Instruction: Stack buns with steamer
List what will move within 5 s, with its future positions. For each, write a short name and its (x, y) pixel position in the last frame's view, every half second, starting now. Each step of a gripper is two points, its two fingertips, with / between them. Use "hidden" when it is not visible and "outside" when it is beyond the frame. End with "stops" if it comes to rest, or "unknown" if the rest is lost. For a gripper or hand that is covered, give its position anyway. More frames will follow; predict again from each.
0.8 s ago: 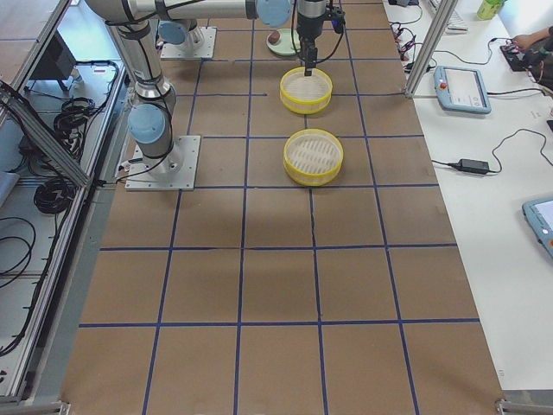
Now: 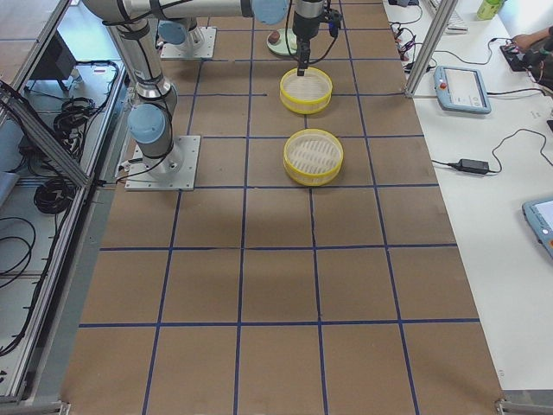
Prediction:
yellow steamer basket: (313, 156) (313, 156) (313, 156) (313, 156) (314, 156) (316, 155) (319, 155) (321, 148) (324, 126) (321, 108) (315, 93)
white bun: (295, 44) (295, 44) (295, 44) (295, 44) (296, 47) (300, 57) (303, 66) (306, 73) hidden hidden hidden
left gripper: outside outside outside (298, 45)/(299, 42) (296, 50)/(297, 46) (300, 59)/(300, 55) (303, 68)/(304, 64) (306, 70)/(306, 66) (308, 53)/(308, 50) outside outside
right gripper: (301, 76)/(301, 72) (312, 111)/(313, 106) (324, 146)/(325, 141) (324, 173)/(326, 168) (317, 184)/(318, 179) (321, 181)/(321, 176) (324, 178)/(324, 174) (326, 170)/(326, 166) (325, 146)/(326, 143) (320, 126)/(321, 123) (312, 110)/(313, 107)

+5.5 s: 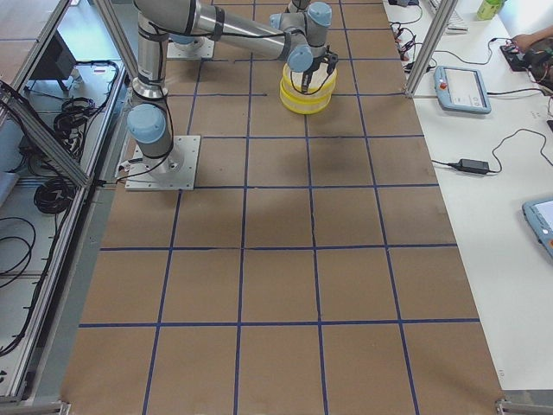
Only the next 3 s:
right gripper: (304, 93)/(305, 91) (306, 96)/(307, 92) (309, 99)/(310, 95) (314, 101)/(315, 96) (312, 92)/(312, 87) (309, 82)/(309, 78) (307, 73)/(307, 69)

